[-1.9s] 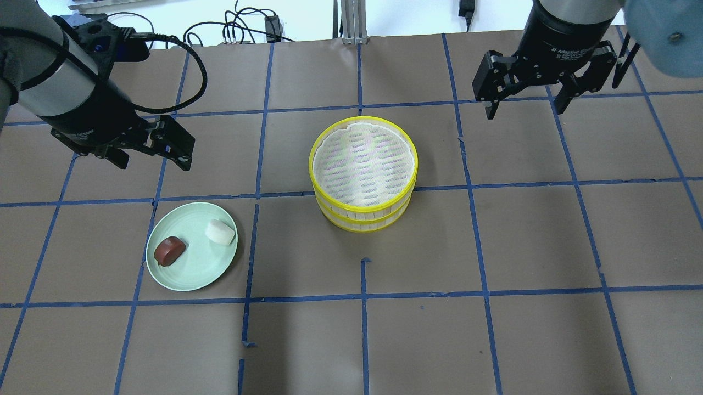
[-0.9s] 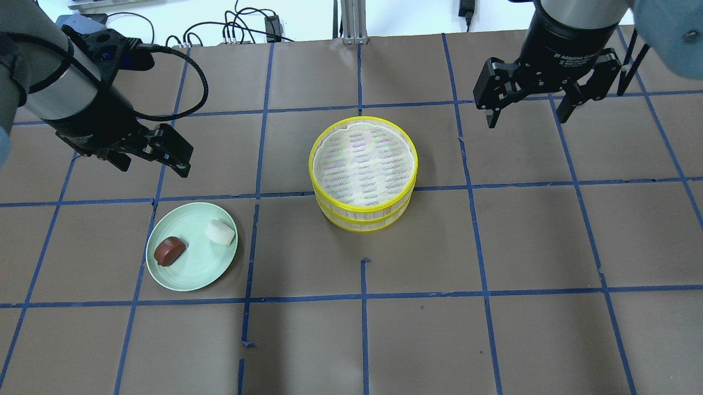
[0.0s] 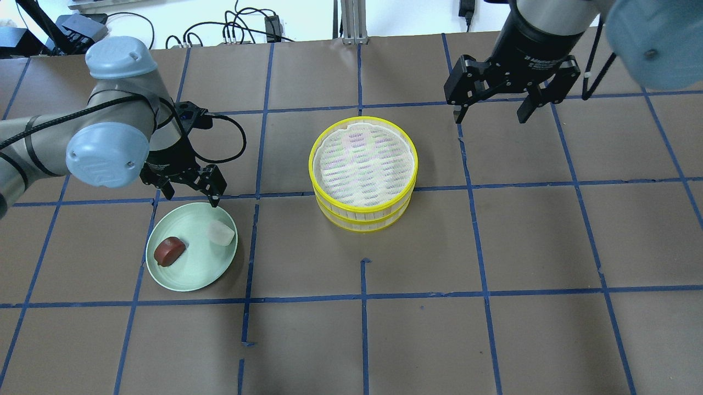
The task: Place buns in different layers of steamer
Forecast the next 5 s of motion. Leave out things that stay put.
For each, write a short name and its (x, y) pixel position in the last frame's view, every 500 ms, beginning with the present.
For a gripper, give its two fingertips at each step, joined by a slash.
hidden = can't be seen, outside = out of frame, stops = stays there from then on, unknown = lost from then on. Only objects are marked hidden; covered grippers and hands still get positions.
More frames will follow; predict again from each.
white bun: (220, 232) (220, 232) (220, 231) (219, 228) (214, 202) (211, 179) (229, 182) (266, 180) (316, 175) (331, 178) (331, 179)
yellow-rimmed steamer tray with white liner: (364, 167) (364, 167) (364, 167) (364, 167) (362, 164) (361, 162) (371, 156) (415, 151) (441, 155) (450, 157) (422, 153)
robot's left gripper: (173, 197)/(214, 204) (189, 219)/(227, 224) (198, 230)/(227, 232) (212, 226)/(215, 226) (201, 183)/(203, 183) (204, 178)/(206, 178) (221, 180)/(223, 180) (261, 178)/(263, 177) (320, 170)/(321, 169) (310, 171)/(336, 164) (257, 154)/(300, 151)
robot's right gripper: (459, 119)/(517, 119) (421, 126)/(470, 126) (390, 142)/(434, 144) (391, 152)/(432, 154) (399, 162)/(427, 163) (411, 164)/(416, 165) (421, 157)/(425, 157) (473, 145)/(477, 145) (498, 148)/(502, 148) (499, 151)/(503, 151) (481, 150)/(485, 150)

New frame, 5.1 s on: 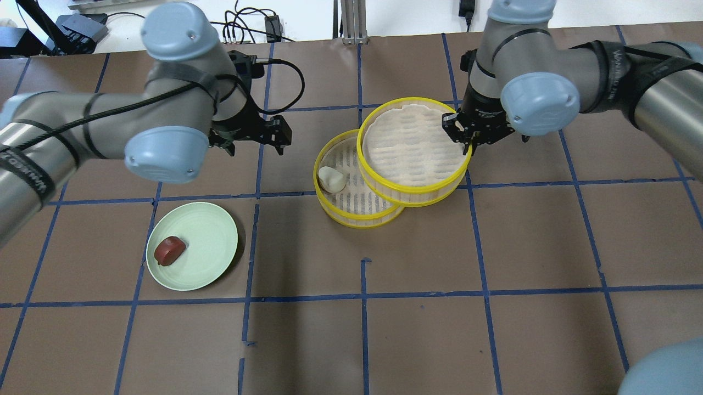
reddish-brown bun: (169, 251) (169, 251) (169, 251) (169, 251) (169, 251) (169, 251) (169, 251) (169, 251) (169, 251) (177, 244) (196, 185)
yellow-rimmed steamer tray with white liner: (414, 151) (373, 164) (361, 165) (363, 161) stops
robot's left gripper: (239, 153)/(283, 151) (176, 157)/(228, 156) (165, 168)/(218, 170) (160, 201)/(207, 206) (152, 221)/(196, 228) (155, 228)/(194, 234) (157, 224)/(193, 230) (146, 238)/(181, 244) (152, 243)/(185, 248) (173, 241)/(180, 242) (194, 181)/(197, 181)
robot's right gripper: (467, 151)/(471, 152) (418, 170)/(422, 170) (409, 167)/(413, 168) (414, 164)/(418, 165) (415, 166)/(419, 167) (415, 167)/(419, 167) (414, 167)/(418, 167) (413, 171)/(421, 172) (403, 164)/(436, 169) (437, 135)/(486, 141) (478, 138)/(538, 139)

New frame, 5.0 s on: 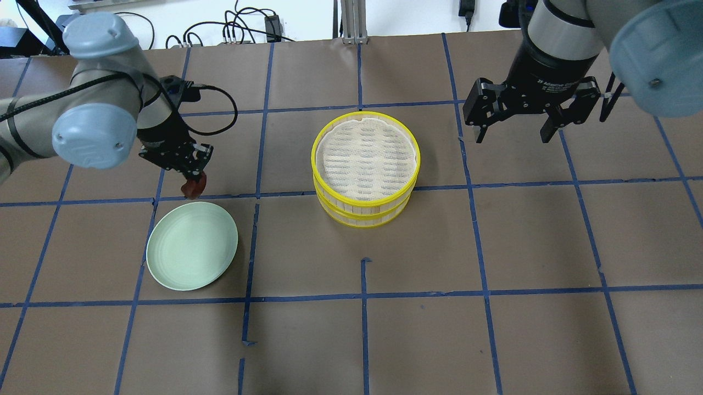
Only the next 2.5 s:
reddish-brown bun: (193, 185) (274, 163) (314, 161) (350, 161) (392, 142) (392, 138)
robot's left gripper: (191, 183)/(195, 183) (271, 155)/(275, 155) (329, 150)/(334, 149) (319, 156)/(349, 145) (296, 150)/(339, 141) (223, 137)/(273, 133)
robot's right gripper: (478, 138)/(538, 139) (472, 143)/(531, 143) (471, 145)/(528, 146) stops

